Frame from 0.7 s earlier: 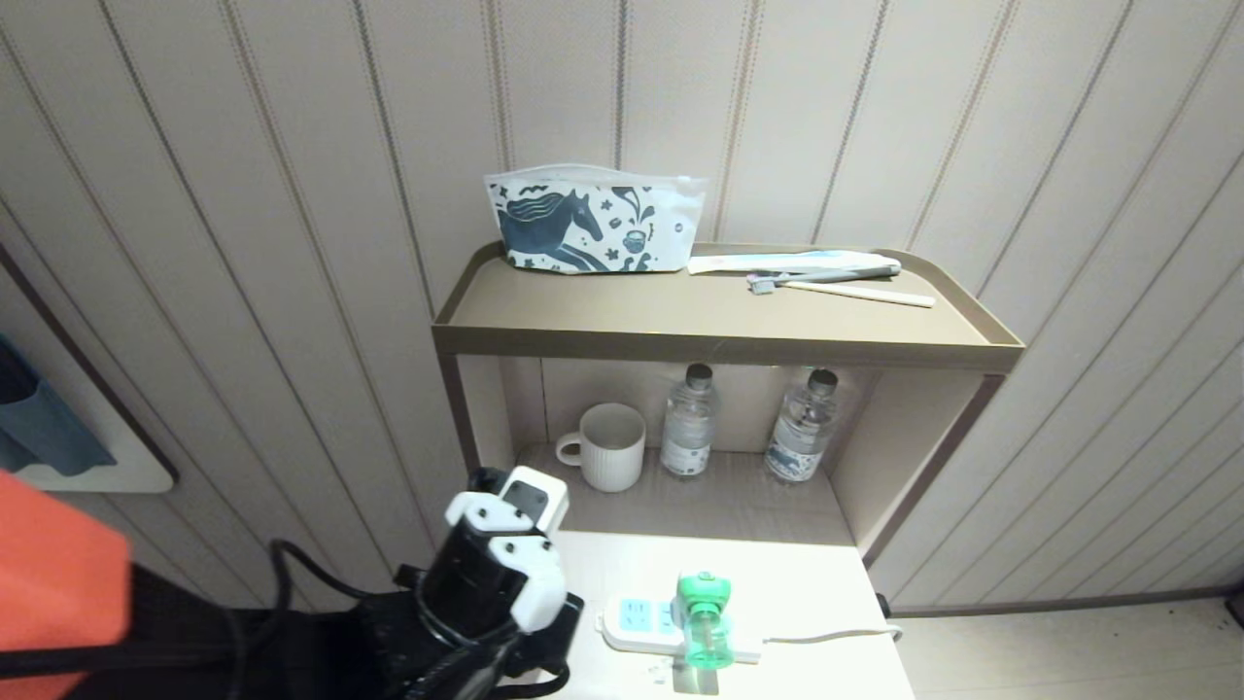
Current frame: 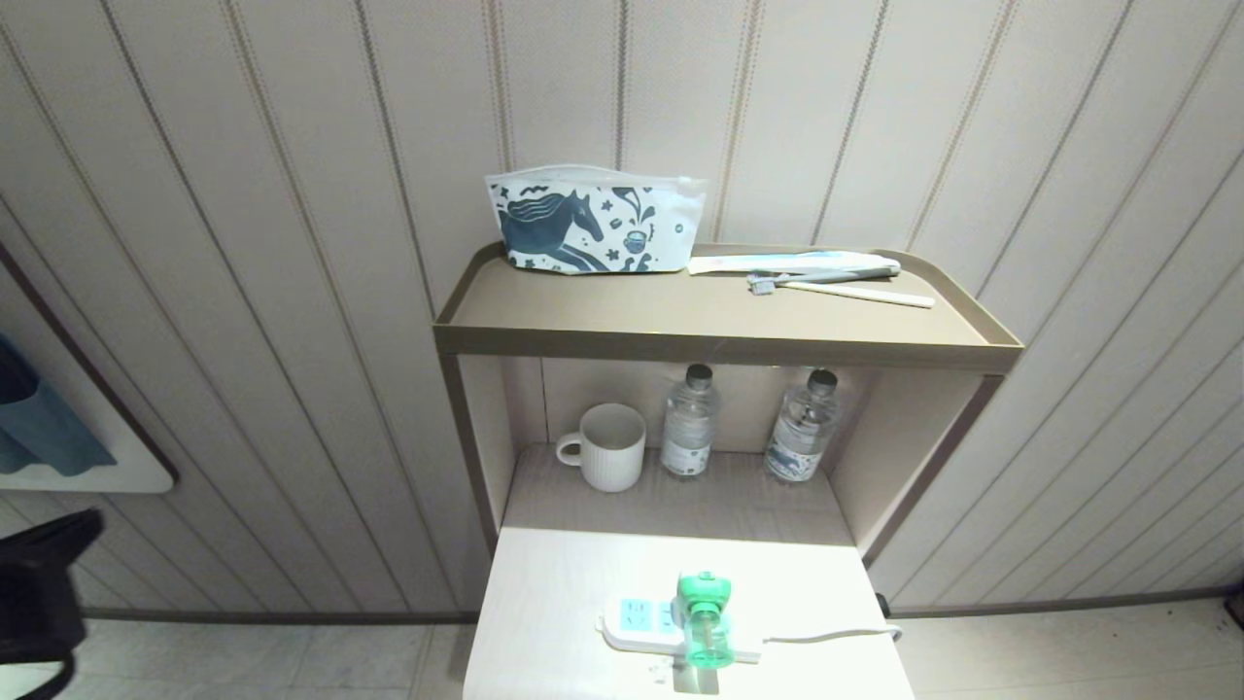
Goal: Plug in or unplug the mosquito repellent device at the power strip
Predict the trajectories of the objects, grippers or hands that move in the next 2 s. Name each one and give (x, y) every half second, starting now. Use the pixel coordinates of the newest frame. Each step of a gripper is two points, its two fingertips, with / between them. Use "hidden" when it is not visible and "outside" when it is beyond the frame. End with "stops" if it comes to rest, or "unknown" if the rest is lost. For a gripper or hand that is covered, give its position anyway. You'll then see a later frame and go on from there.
robot's left gripper: (93, 529)/(96, 529) outside outside outside outside

